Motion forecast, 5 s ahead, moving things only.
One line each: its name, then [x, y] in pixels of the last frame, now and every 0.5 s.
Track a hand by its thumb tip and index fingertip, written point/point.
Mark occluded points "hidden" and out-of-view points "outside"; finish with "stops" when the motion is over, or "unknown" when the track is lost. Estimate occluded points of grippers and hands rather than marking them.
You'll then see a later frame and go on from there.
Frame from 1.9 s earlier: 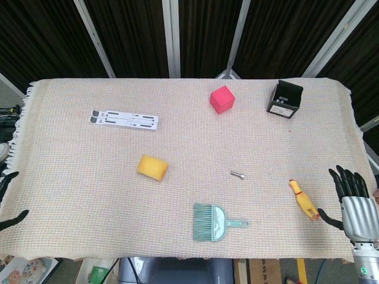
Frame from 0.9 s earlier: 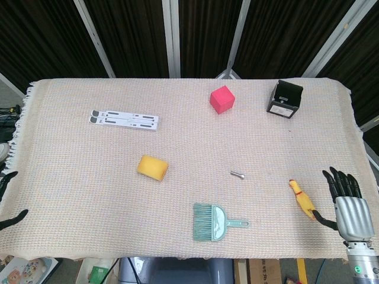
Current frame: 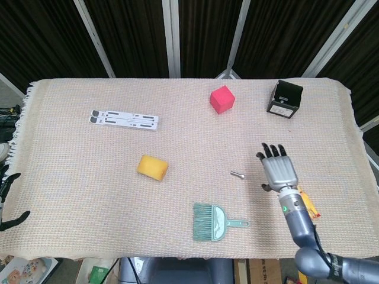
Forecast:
left robot hand: [30, 212]/[20, 173] [29, 210]/[19, 172] [28, 208]/[19, 171] [27, 208]/[18, 170] stops
right robot hand: [263, 185]/[257, 155] [248, 172]/[250, 150] [237, 171]/[242, 153] [235, 173]/[240, 156] [234, 175]/[239, 159] [233, 176]/[237, 162] [233, 176]/[237, 166] [233, 176]/[236, 168] [233, 176]/[236, 169] stops

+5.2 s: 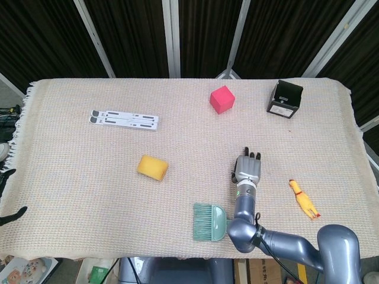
small silver bolt: [237, 175] [234, 172] [233, 168] [234, 163] [238, 162] [238, 168] [239, 170] stops
right robot hand: [234, 176]/[235, 171] [231, 173]/[233, 169] [229, 169]/[232, 165] [231, 163]/[234, 159] [235, 162]/[237, 158] [235, 168]/[238, 164] [236, 170]/[238, 166] [236, 171]/[239, 167] [237, 171]/[240, 167] [239, 172]/[242, 167] [240, 173]/[243, 168]

